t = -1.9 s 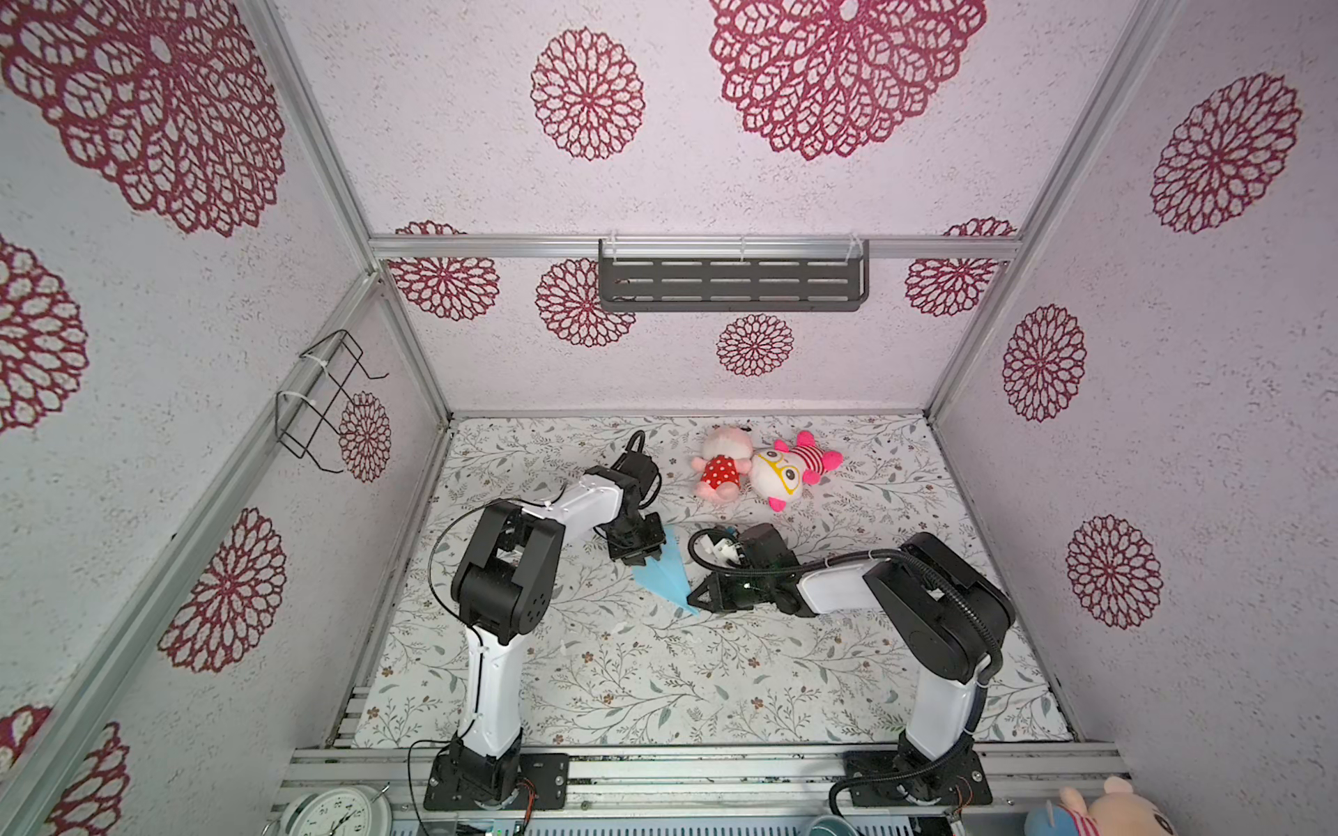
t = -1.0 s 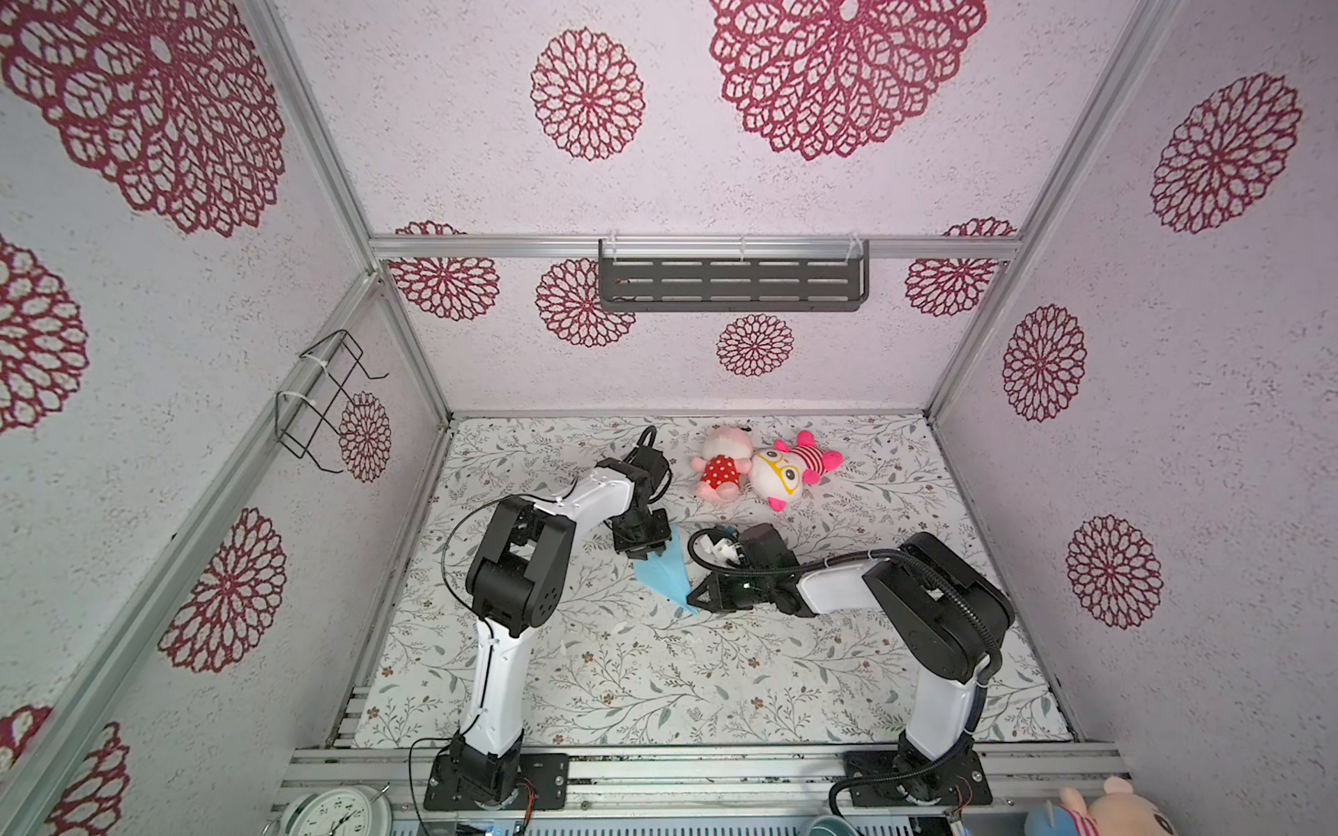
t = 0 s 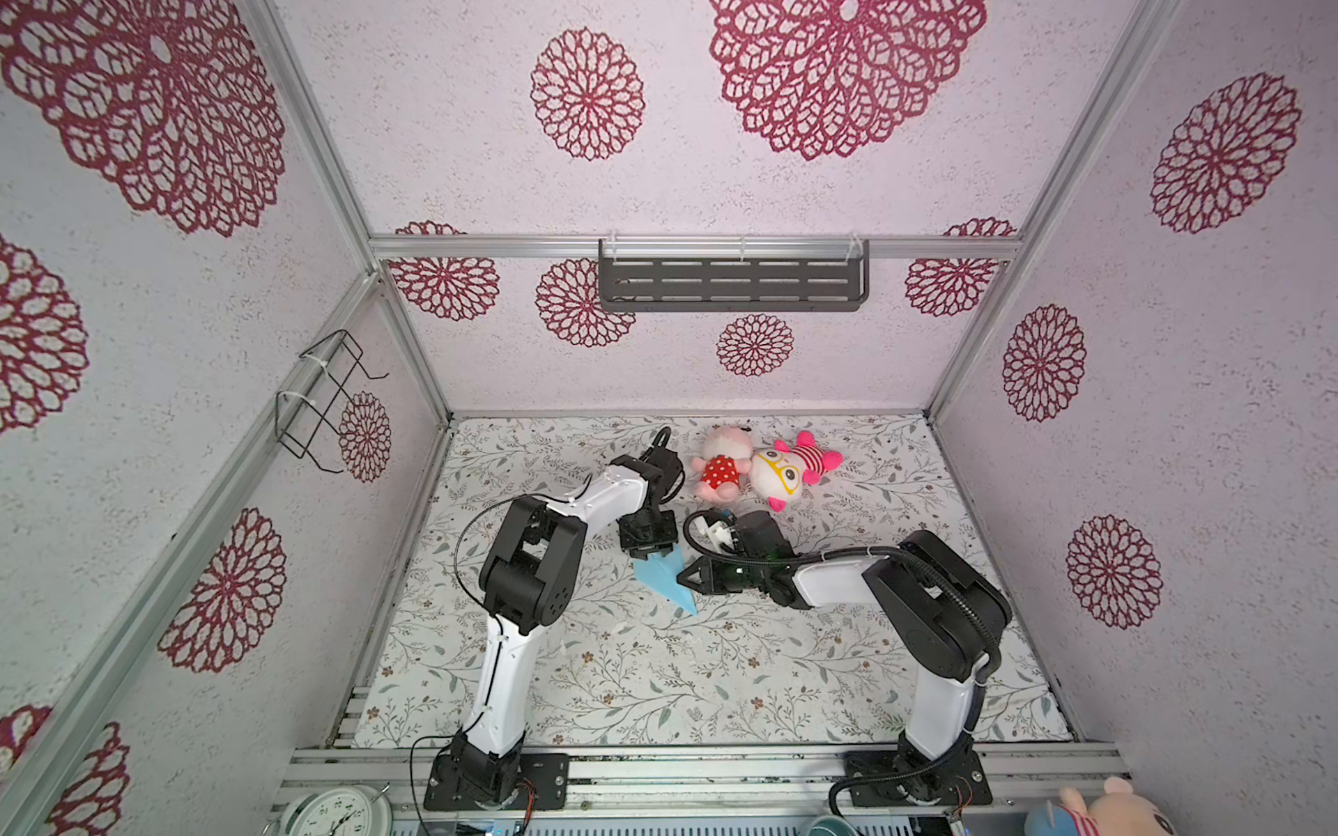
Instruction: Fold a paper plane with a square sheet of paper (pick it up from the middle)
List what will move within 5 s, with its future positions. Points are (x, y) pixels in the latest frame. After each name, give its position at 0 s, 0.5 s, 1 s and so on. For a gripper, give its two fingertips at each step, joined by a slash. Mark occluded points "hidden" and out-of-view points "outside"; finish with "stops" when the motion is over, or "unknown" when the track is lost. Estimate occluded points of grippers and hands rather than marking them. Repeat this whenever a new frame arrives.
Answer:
robot's left gripper: (644, 561)/(660, 559) (644, 562)/(661, 559) (645, 557)/(662, 555) (635, 533)/(653, 525) (658, 556)/(665, 553) stops
robot's right gripper: (676, 580)/(679, 580) (677, 587)/(679, 588) (680, 589)/(682, 590) (682, 589)/(683, 589) (682, 589)/(683, 589) (682, 588)/(683, 589) (682, 588)/(683, 588) (677, 584)/(678, 584) (692, 604)/(693, 604) (694, 595)/(699, 596) (680, 587)/(681, 587)

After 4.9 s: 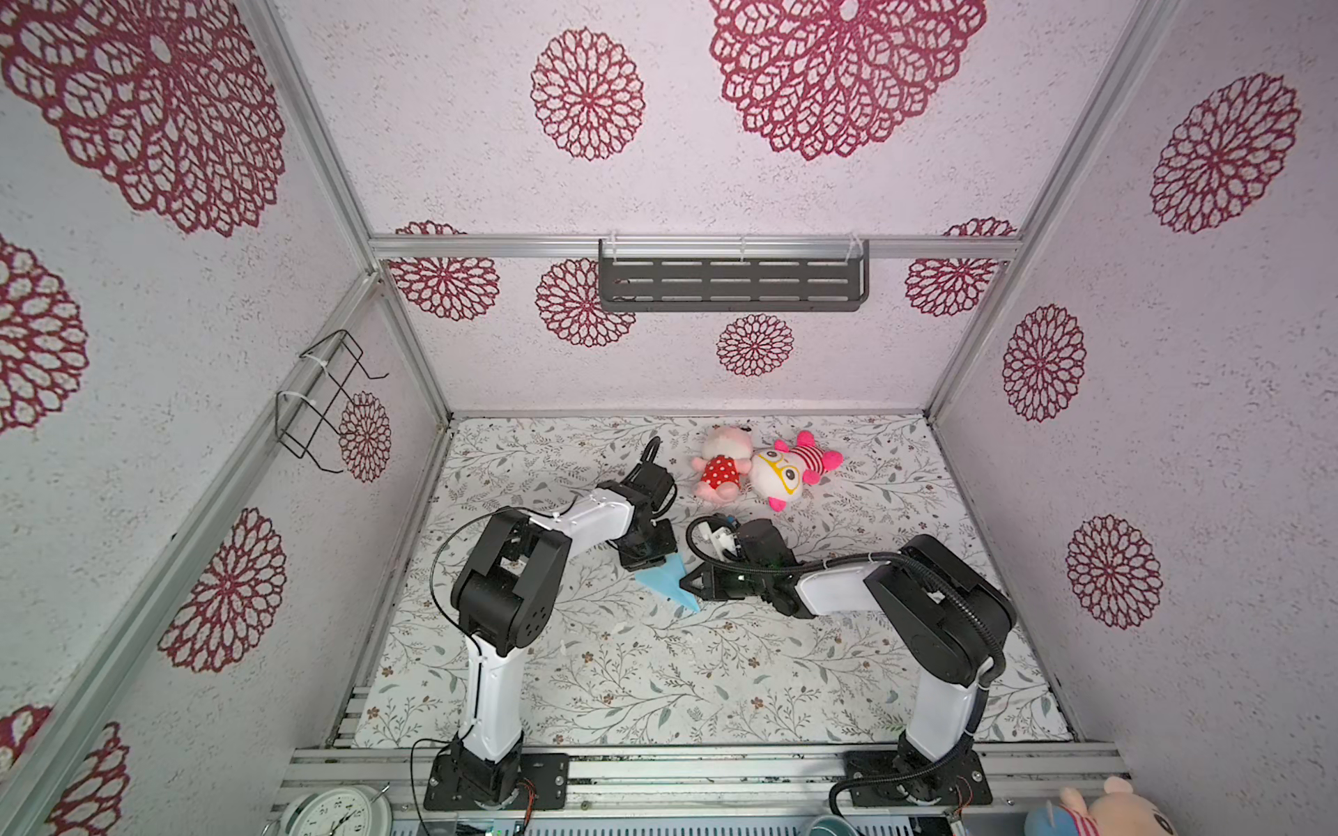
robot's left gripper: (659, 562)/(660, 562) (659, 563)/(666, 561) (670, 571)/(673, 570) (675, 576)/(675, 576) (665, 567)/(665, 567) (650, 555)/(651, 555) (639, 544)/(640, 543) (622, 525)/(623, 525) (585, 504)/(597, 497) (567, 535)/(600, 509) (572, 539)/(604, 513)
robot's right gripper: (679, 584)/(681, 584) (683, 590)/(684, 590) (684, 590)/(685, 590) (684, 590)/(685, 590) (684, 590)/(685, 590) (684, 590)/(685, 590) (684, 590)/(685, 590) (684, 590)/(685, 590) (680, 565)/(694, 566) (675, 546)/(692, 539) (674, 554)/(676, 552)

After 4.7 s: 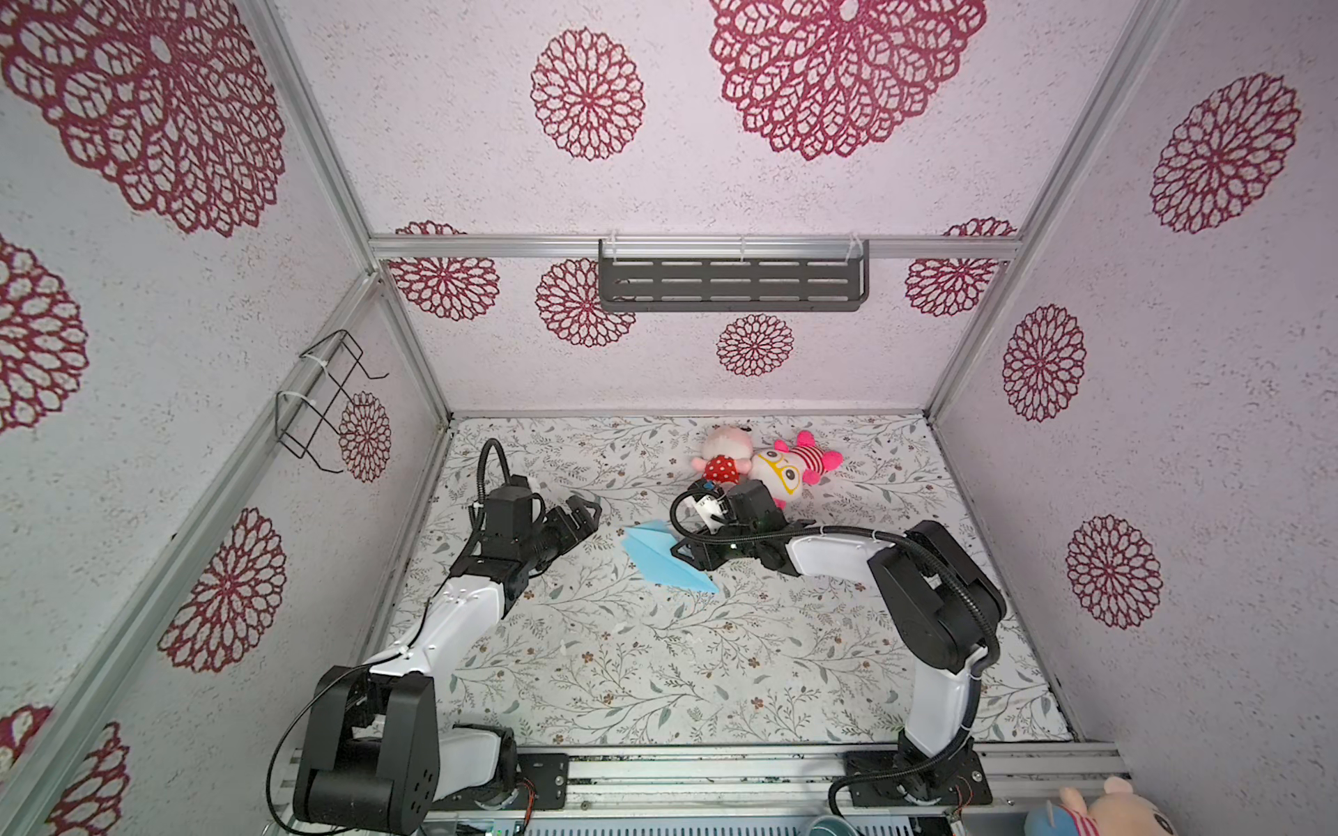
light blue folded paper: (663, 558) (659, 560) (646, 537) (644, 532) (642, 524) (639, 515) (620, 519) (577, 541) (598, 560) (602, 562) (613, 562)
robot's left gripper: (566, 535)/(600, 508) (579, 538)/(608, 513) (633, 527)/(651, 513) (643, 514)/(651, 508) (647, 513)/(652, 510) (646, 507)/(648, 506) (627, 509)/(629, 508) (594, 524)/(599, 524) (607, 553)/(612, 555) (615, 551)/(630, 556) (650, 558)/(677, 559)
robot's right gripper: (672, 551)/(685, 544) (671, 550)/(671, 549) (661, 524)/(662, 523) (660, 519)/(660, 519) (659, 516)/(660, 516) (659, 515)/(660, 516) (700, 502)/(715, 502) (757, 502)/(791, 502) (768, 524)/(802, 527) stops

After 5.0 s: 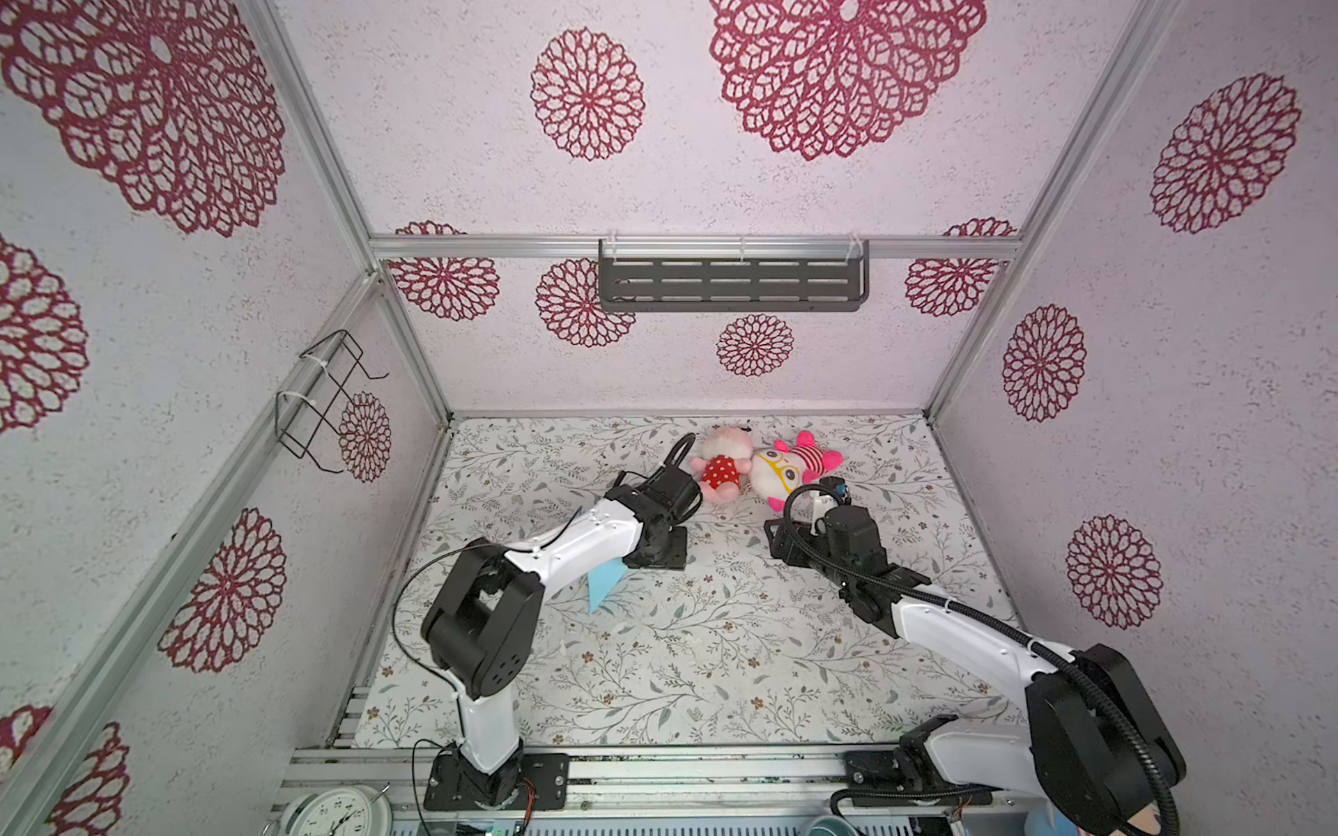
light blue folded paper: (613, 562) (624, 558) (628, 558) (632, 555) (635, 549) (656, 549) (674, 555) stops
robot's left gripper: (650, 558)/(677, 559) (594, 581)/(634, 578) (583, 583)/(612, 580) (604, 580)/(619, 579) (628, 576)/(631, 576) (660, 580)/(662, 580) (667, 586)/(672, 585) (662, 577)/(672, 575) (657, 578)/(666, 576) stops
robot's right gripper: (766, 524)/(799, 530) (731, 539)/(759, 544) (707, 544)/(733, 548) (698, 544)/(724, 547) (692, 548)/(716, 552) (689, 558)/(699, 560) (678, 564)/(681, 565) (680, 573)/(684, 574) (678, 571)/(683, 573) (677, 569)/(684, 572) (689, 558)/(701, 564)

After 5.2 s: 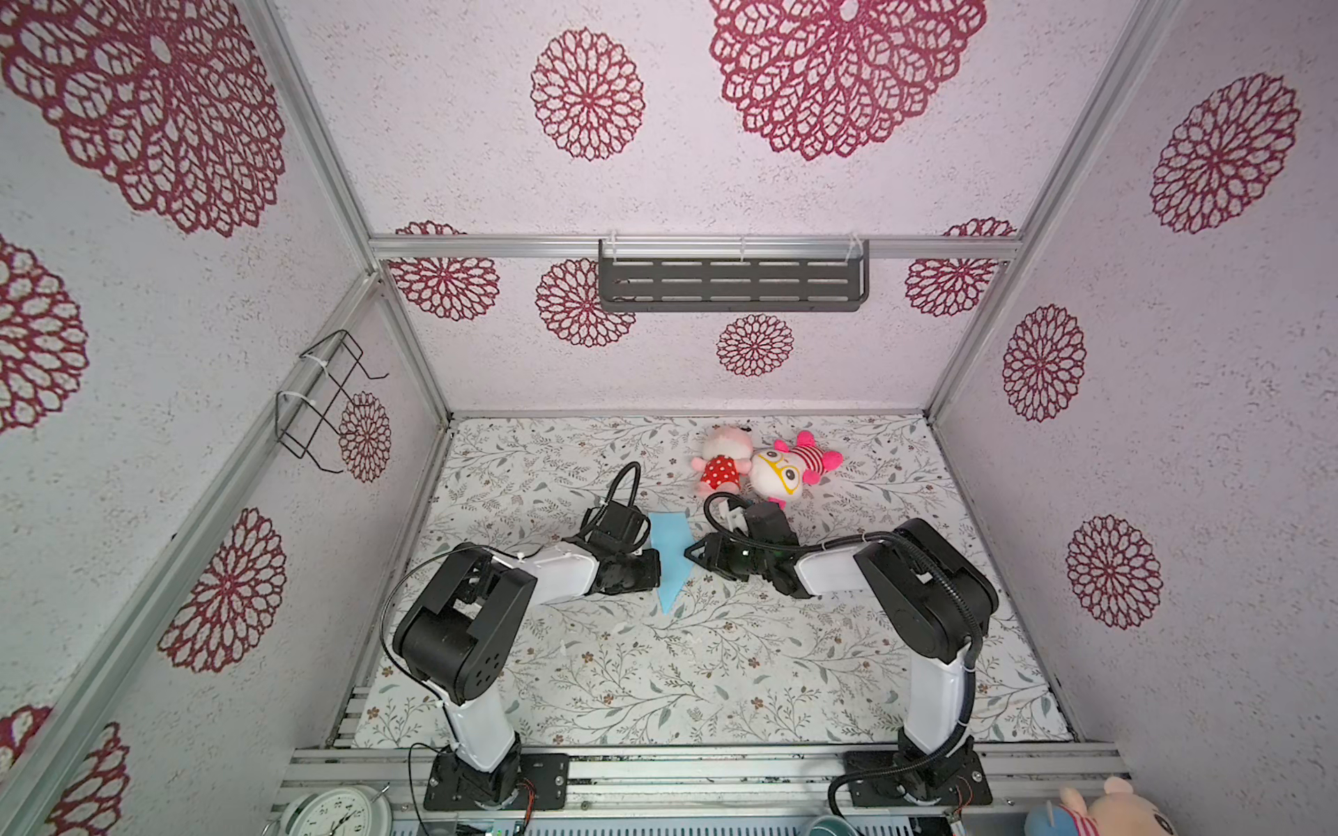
light blue folded paper: (671, 556) (671, 554) (669, 551) (671, 548) (671, 548) (677, 551) (682, 553) (688, 553) (700, 555) stops
robot's left gripper: (655, 577)/(658, 577) (654, 576)/(659, 576) (651, 564)/(668, 563) (659, 576)/(679, 577) (659, 579)/(681, 582) (669, 583)/(693, 592) (673, 577)/(693, 588) (677, 584)/(694, 595) (684, 593)/(690, 598) stops
robot's right gripper: (686, 553)/(698, 559) (685, 561)/(686, 562) (681, 559)/(682, 560) (681, 558)/(682, 558) (678, 558)/(679, 559) (684, 563)/(685, 564) (691, 567)/(693, 569) (686, 559)/(689, 565) (699, 552)/(709, 566) (708, 556)/(719, 569) (719, 544)/(738, 555)

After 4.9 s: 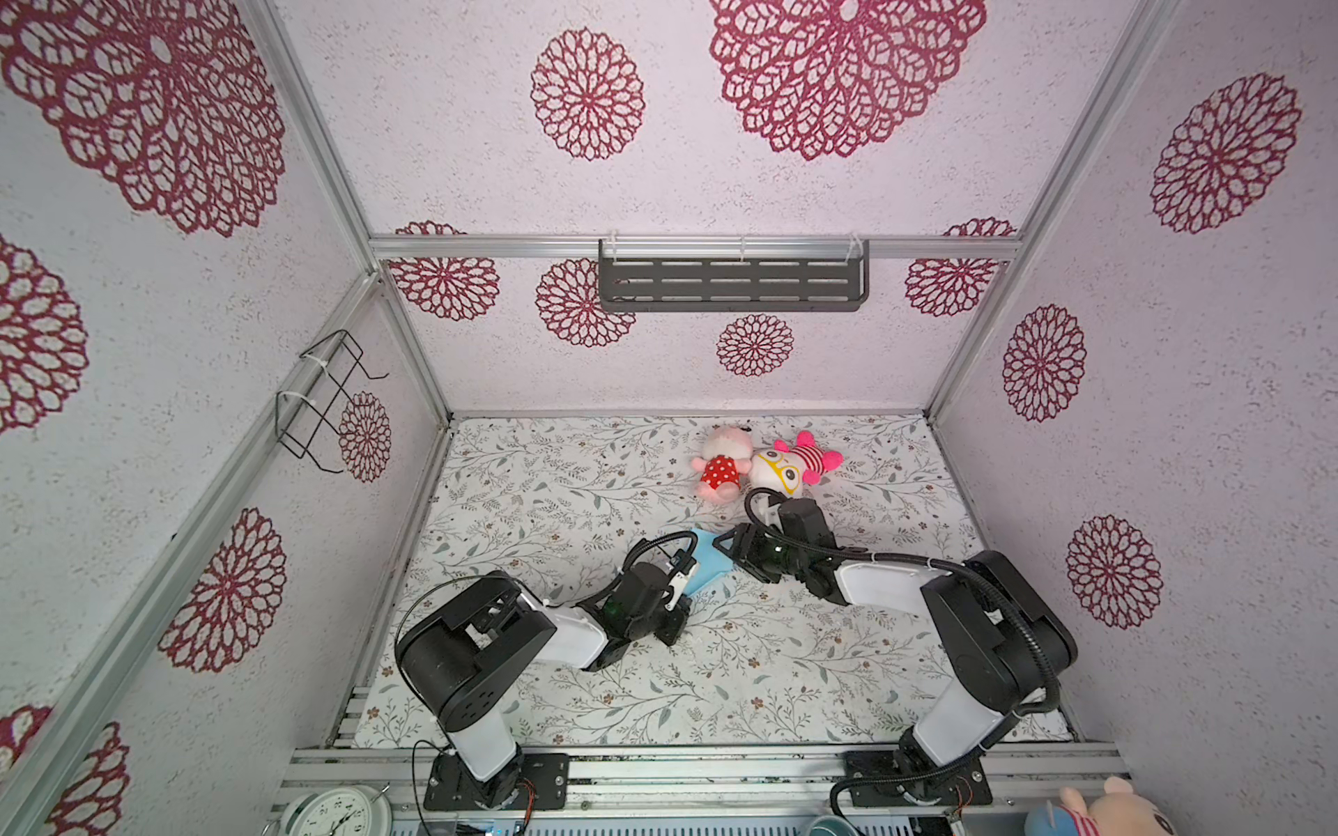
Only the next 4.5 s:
robot's right gripper: (715, 542)/(733, 556) (718, 550)/(739, 533) (715, 581)/(716, 553) (711, 584)/(709, 562) (707, 582)/(705, 574) (707, 584)/(707, 583) (708, 586)/(707, 584) (708, 587)/(707, 585) (707, 585)/(705, 573) (726, 555)/(736, 530)

